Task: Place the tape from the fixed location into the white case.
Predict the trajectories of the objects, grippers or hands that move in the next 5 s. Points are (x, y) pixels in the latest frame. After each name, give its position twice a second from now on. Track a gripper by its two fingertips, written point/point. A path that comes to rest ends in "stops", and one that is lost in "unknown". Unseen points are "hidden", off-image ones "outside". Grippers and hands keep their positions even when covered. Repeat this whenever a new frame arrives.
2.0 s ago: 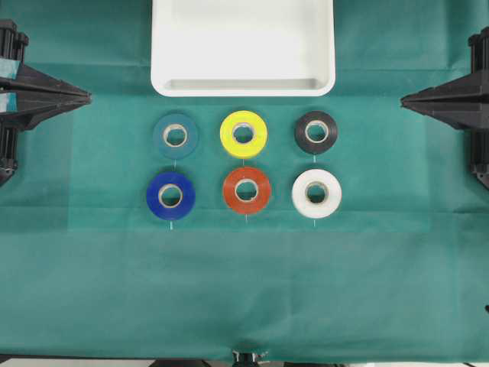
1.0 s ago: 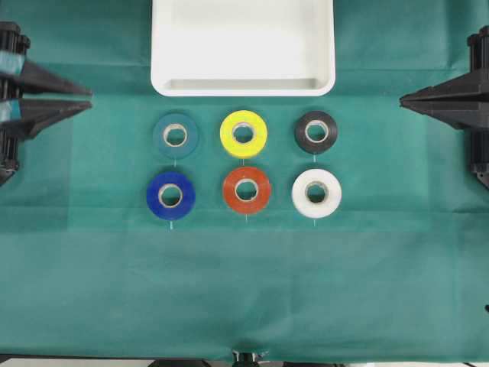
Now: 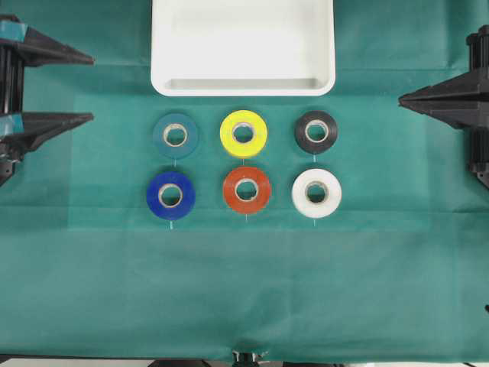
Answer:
robot's left gripper: (93, 54)/(91, 124) (96, 46)/(97, 116) (166, 37)/(170, 107) (263, 26)/(269, 97) (334, 27)/(341, 98) (350, 28)/(357, 98) (352, 43)/(357, 110) (346, 70)/(348, 133) (346, 71)/(348, 135) (346, 71)/(347, 135) (354, 84)/(331, 146)

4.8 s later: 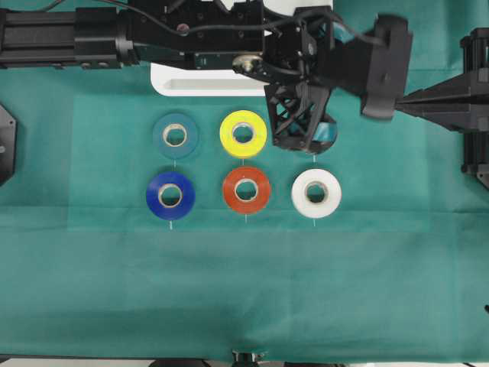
robot's left gripper: (349, 74)/(337, 137) (350, 91)/(320, 150) (351, 95)/(321, 152) (346, 103)/(317, 157) (338, 117)/(310, 166) (330, 126)/(303, 171) (326, 130)/(299, 173) (326, 132)/(299, 173) (318, 144)/(311, 154) stops

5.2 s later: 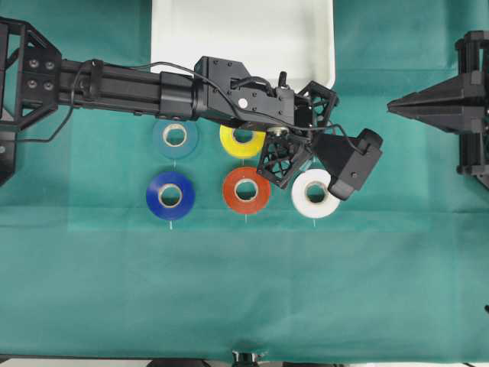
black tape roll: (316, 132) (319, 132) hidden hidden hidden hidden (329, 41) (320, 18) (288, 8) (275, 8) (267, 11)
robot's left gripper: (317, 146)/(311, 155) (323, 138)/(316, 149) (329, 134)/(321, 146) (337, 134)/(329, 147) (338, 134)/(330, 146) (338, 98)/(331, 111) (333, 39)/(327, 53) (332, 26)/(327, 40) (291, 10)/(288, 24) (275, 9)/(272, 23) (275, 9)/(272, 22)

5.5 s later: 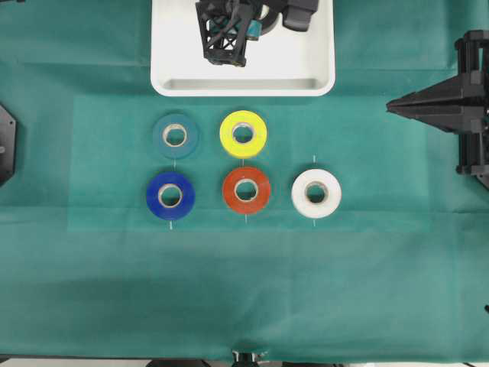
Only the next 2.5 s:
black tape roll: (258, 15) (244, 24) (235, 30) stops
robot's left gripper: (261, 18)/(259, 31) (248, 28)/(247, 40) (240, 35)/(240, 46) (242, 20)/(238, 62) (243, 17)/(240, 64) (239, 13)/(236, 63)

